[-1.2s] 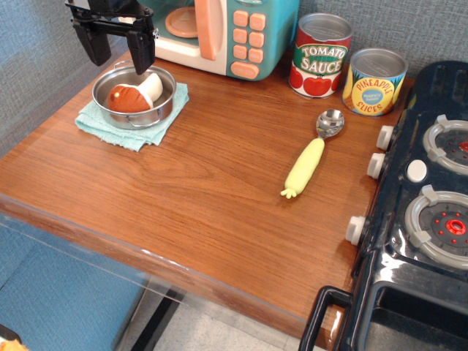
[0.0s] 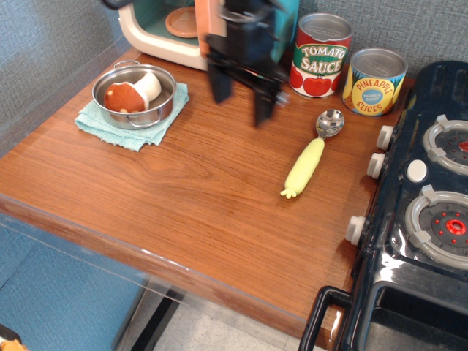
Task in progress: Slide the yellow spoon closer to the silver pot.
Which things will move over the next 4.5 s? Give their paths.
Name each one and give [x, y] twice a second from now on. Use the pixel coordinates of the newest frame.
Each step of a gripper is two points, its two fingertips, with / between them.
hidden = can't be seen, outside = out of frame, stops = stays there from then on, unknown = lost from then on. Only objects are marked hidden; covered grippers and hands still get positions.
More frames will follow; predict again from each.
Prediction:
yellow-handled spoon: [312, 154] [312, 154] [314, 155] [318, 157] [270, 128] [220, 109] [212, 113] [213, 118] [213, 122] [213, 122]
black robot gripper: [220, 102]/[260, 125] [253, 141]/[294, 167] [276, 168]/[312, 192] [284, 179]/[307, 192] [239, 150]/[261, 161] [193, 132]/[214, 141] [184, 133]/[208, 142] [182, 135]/[211, 146] [179, 137]/[214, 151] [175, 140]/[217, 159]

